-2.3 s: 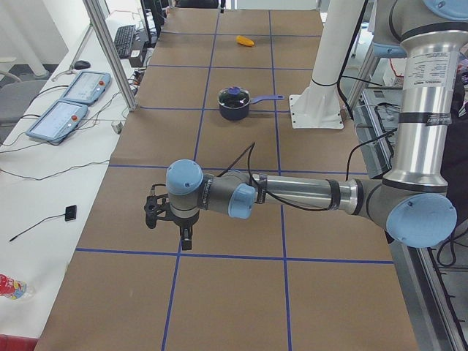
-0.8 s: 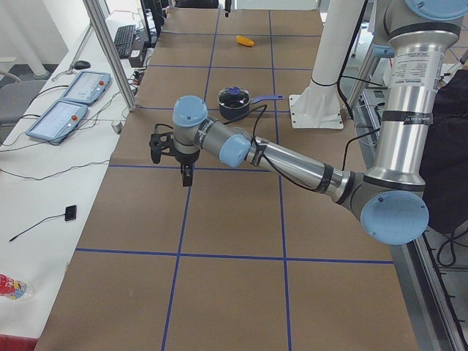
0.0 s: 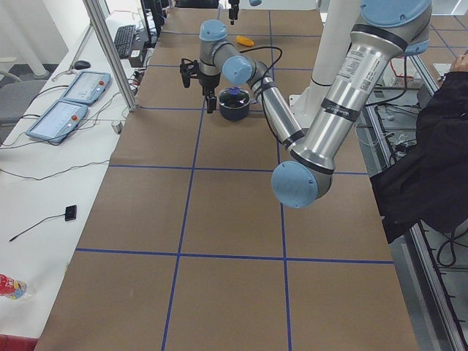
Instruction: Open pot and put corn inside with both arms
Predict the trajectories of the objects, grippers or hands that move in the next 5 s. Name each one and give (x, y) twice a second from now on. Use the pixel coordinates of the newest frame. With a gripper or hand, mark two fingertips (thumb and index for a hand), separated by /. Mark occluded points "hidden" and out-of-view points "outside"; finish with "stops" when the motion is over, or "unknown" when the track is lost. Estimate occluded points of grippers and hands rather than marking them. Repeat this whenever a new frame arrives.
human hand: (464, 56)/(467, 51) (462, 58)/(467, 54) (460, 60)/(466, 57) (459, 61)/(465, 58) (457, 61)/(463, 58) (456, 61)/(462, 58) (457, 62)/(462, 59) (458, 63)/(463, 60) (456, 65)/(461, 62) (454, 67)/(458, 63) (453, 68)/(457, 65)
robot's left gripper: (208, 114)/(204, 98) (224, 98)/(219, 83) (226, 90)/(222, 76) (227, 88)/(223, 75) (230, 91)/(227, 79) (232, 94)/(230, 82) (233, 97)/(231, 86) (233, 98)/(231, 88) (233, 99)/(231, 89) (233, 98)/(232, 90) (234, 92)/(233, 84)
robot's right gripper: (232, 24)/(235, 19) (232, 30)/(236, 25) (235, 33)/(239, 27) (236, 36)/(240, 30) stops

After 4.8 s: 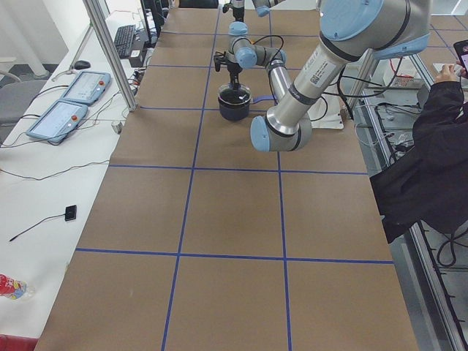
glass lid with blue knob: (235, 93) (231, 98) (227, 103) (226, 119) (225, 136) (222, 146) (220, 156) (218, 163) (217, 167) (217, 178) (218, 189)
yellow corn cob: hidden hidden (245, 41) (246, 42) (247, 42) (247, 43) (247, 43) (247, 43) (246, 44) (240, 42) (233, 40)
robot's left gripper: (233, 94)/(232, 86) (232, 91)/(232, 83) (226, 102)/(226, 94) (222, 121)/(224, 112) (221, 137)/(224, 127) (219, 146)/(222, 136) (216, 158)/(220, 148) (215, 163)/(219, 153) (213, 167)/(217, 157) (212, 179)/(216, 169) (212, 194)/(217, 183)
robot's right gripper: (236, 36)/(240, 31) (235, 38)/(239, 33) (236, 40)/(240, 34) (238, 43)/(242, 37) (239, 43)/(242, 37) (239, 43)/(242, 38) (240, 43)/(243, 39) (240, 43)/(242, 40) (240, 43)/(241, 40) (235, 40)/(237, 38) (225, 38)/(227, 35)

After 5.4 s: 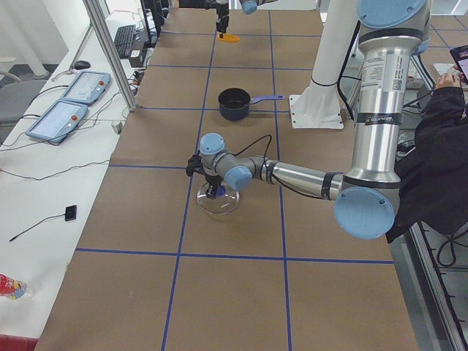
yellow corn cob: (228, 38) (228, 40) (227, 41) (228, 48) (234, 60) (235, 72) (236, 83) (236, 93) (233, 101) (232, 106) (232, 106)
robot's left gripper: (214, 198)/(218, 187) (213, 201)/(218, 190) (212, 200)/(217, 188) (209, 198)/(215, 184) (199, 196)/(206, 176) (192, 206)/(201, 185) (190, 211)/(200, 189) (190, 213)/(199, 190) (189, 214)/(199, 192) (189, 216)/(198, 193) (186, 224)/(197, 200)
robot's right gripper: (221, 38)/(224, 35) (220, 38)/(223, 36) (218, 38)/(221, 36) (220, 47)/(223, 45) (224, 60)/(228, 57) (232, 75)/(236, 72) (229, 85)/(233, 82) (226, 93)/(230, 89) (225, 97)/(229, 93) (215, 87)/(221, 80) (196, 47)/(200, 42)

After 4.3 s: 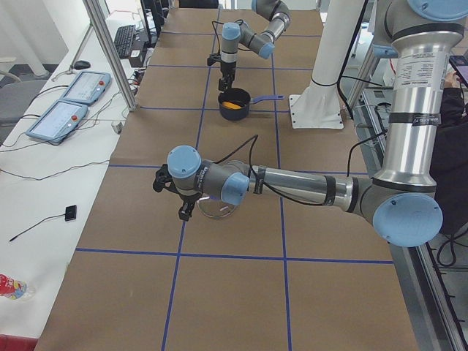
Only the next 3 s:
robot's left gripper: (189, 215)/(199, 192) (188, 220)/(198, 197) (184, 228)/(195, 203) (182, 236)/(195, 210) (182, 243)/(194, 216) (174, 251)/(187, 224) (170, 251)/(183, 224)
robot's right gripper: (222, 96)/(228, 90) (200, 62)/(206, 56) (195, 33)/(197, 28) (204, 15)/(203, 9) (214, 7)/(214, 1) (218, 1)/outside (220, 0)/outside

